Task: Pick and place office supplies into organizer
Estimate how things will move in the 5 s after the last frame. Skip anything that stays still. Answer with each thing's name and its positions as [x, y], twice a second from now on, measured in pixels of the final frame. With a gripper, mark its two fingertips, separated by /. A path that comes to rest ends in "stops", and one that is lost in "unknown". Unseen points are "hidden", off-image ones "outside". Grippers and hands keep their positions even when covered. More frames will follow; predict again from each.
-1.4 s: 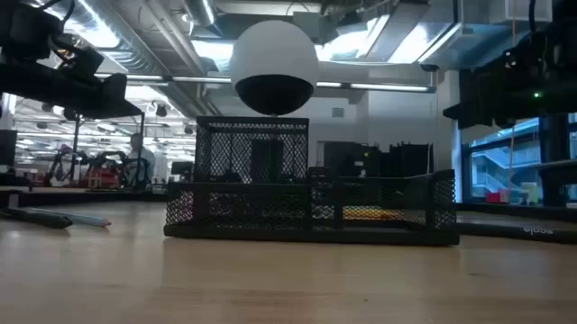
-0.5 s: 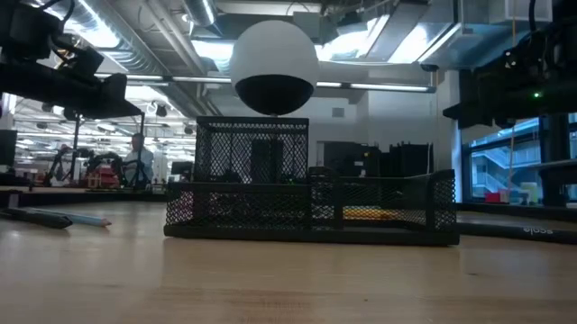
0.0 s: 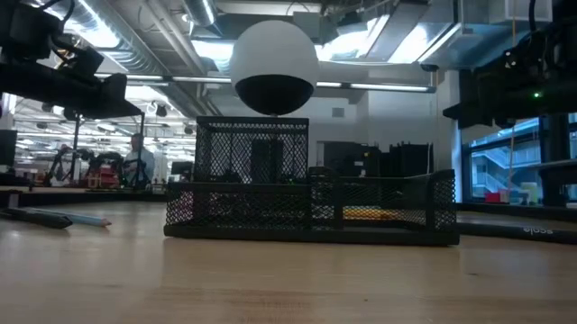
robot's left gripper: [139, 113]/[139, 113] [139, 113]/[140, 113] [139, 113]/[139, 113] [139, 113]/[140, 113] [139, 113]/[139, 113] [139, 113]/[139, 113] [139, 113]/[140, 113] [139, 113]/[139, 113] [138, 113]/[139, 113] [139, 113]/[139, 113] [149, 106]/[151, 106]

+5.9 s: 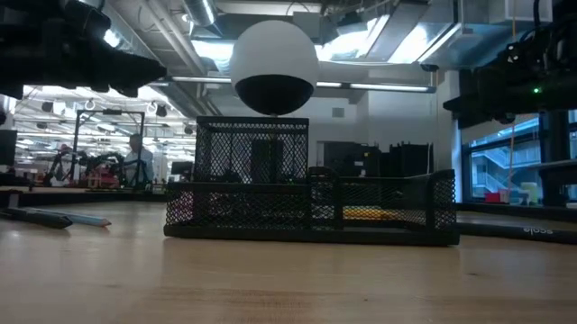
robot's left gripper: [167, 73]/[159, 68] [183, 67]/[183, 68] [203, 92]/[203, 92] [148, 129]/[148, 129] [109, 152]/[109, 152] [103, 155]/[88, 153] [77, 170]/[60, 169] [48, 181]/[27, 179] [38, 196]/[17, 194] [36, 201]/[14, 200] [36, 210]/[15, 210]

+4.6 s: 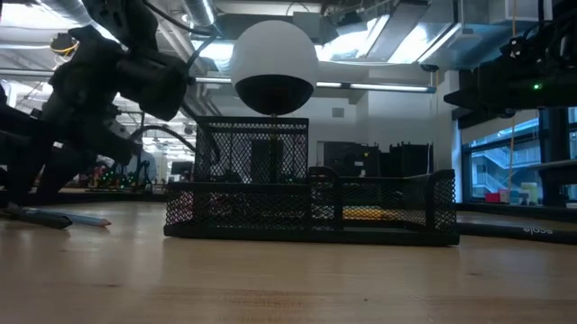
light blue pencil: [62, 216] [62, 216] [62, 216] [62, 216] [62, 216] [118, 211] [142, 211] [161, 212] [165, 212] [163, 212] [175, 212]
robot's left gripper: [36, 203]/[14, 201] [32, 214]/[11, 214] [33, 214]/[19, 214] [31, 214]/[12, 214] [32, 214]/[24, 214] [29, 211]/[28, 211] [40, 207]/[40, 207] [72, 201]/[72, 201] [126, 180]/[117, 183] [112, 206]/[96, 209] [104, 214]/[97, 215]

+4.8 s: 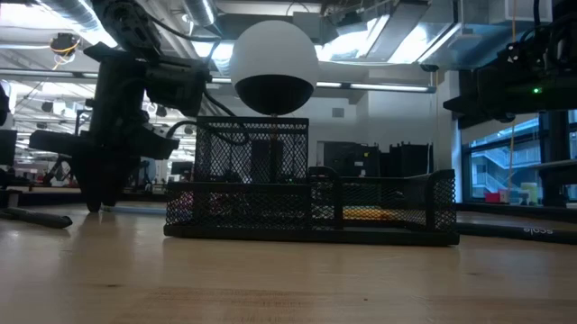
light blue pencil: [163, 212] [192, 212] [221, 212] [233, 212] stops
robot's left gripper: [106, 213]/[94, 215] [101, 214]/[100, 215] [144, 170]/[143, 170] [171, 127]/[171, 127] [207, 133]/[204, 137] [218, 173]/[214, 178] [210, 207]/[206, 211] [199, 216]/[198, 216] [186, 221]/[185, 221] [166, 221]/[166, 221] [152, 220]/[150, 220]

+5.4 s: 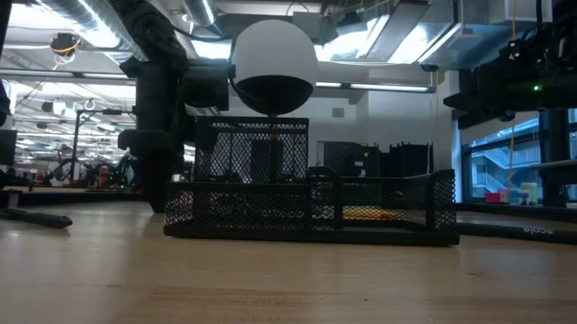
light blue pencil: [233, 212] [231, 212] [229, 207] [233, 177] [248, 137] [248, 105] [247, 83] [242, 103] [241, 139] [237, 149] [237, 149]
robot's left gripper: [145, 220]/[143, 220] [147, 220]/[146, 220] [154, 211]/[154, 212] [169, 178]/[169, 178] [209, 128]/[209, 128] [216, 78]/[216, 79] [206, 54]/[206, 55] [206, 65]/[206, 66] [213, 82]/[210, 85] [216, 76]/[209, 86] [201, 5]/[203, 11]

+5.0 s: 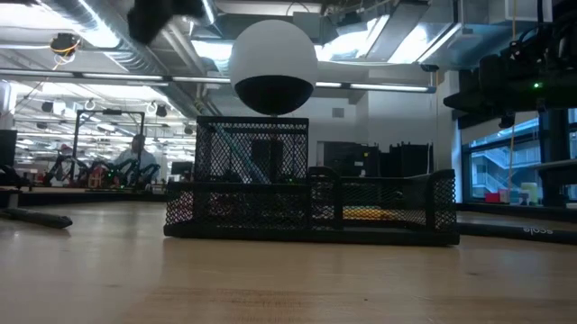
black pen: [33, 218] [33, 218] [33, 218] [33, 218] [33, 218] [37, 218] [57, 216] [73, 210] [77, 186] [113, 124] [142, 85]
robot's left gripper: [201, 5]/[203, 11] [173, 41]/[170, 40] [123, 116]/[116, 115] [48, 178]/[18, 179] [25, 204]/outside [10, 225]/outside [7, 226]/outside [35, 208]/[30, 209] [22, 199]/[17, 200] [61, 112]/[57, 112] [153, 75]/[151, 76]

